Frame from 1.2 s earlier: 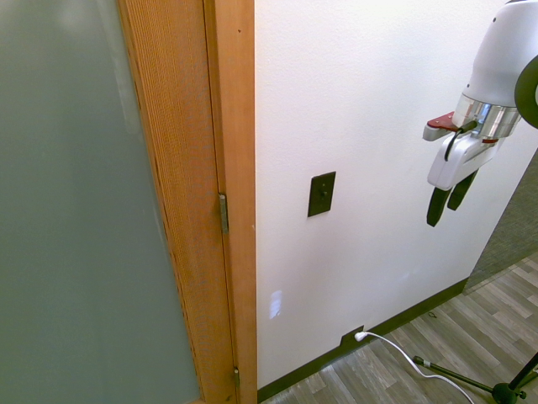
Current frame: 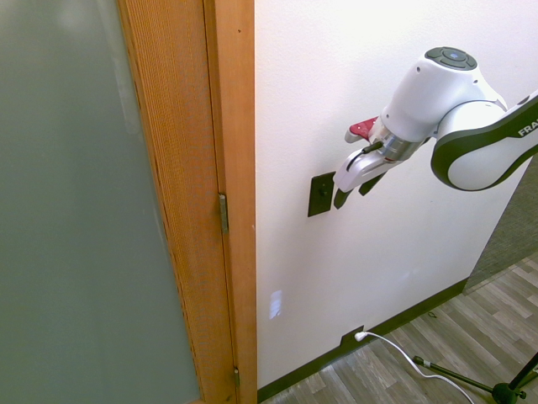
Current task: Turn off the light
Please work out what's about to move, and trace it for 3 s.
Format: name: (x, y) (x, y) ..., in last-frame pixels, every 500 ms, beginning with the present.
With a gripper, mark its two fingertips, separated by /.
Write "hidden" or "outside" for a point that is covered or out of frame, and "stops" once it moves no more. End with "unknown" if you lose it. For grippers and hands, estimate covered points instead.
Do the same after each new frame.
robot gripper: (337, 208)/(361, 194) (322, 199)/(346, 190) (317, 196)/(337, 191) (320, 197)/(330, 195) (321, 197)/(326, 196) (321, 200)/(326, 200) (324, 210)/(330, 209)

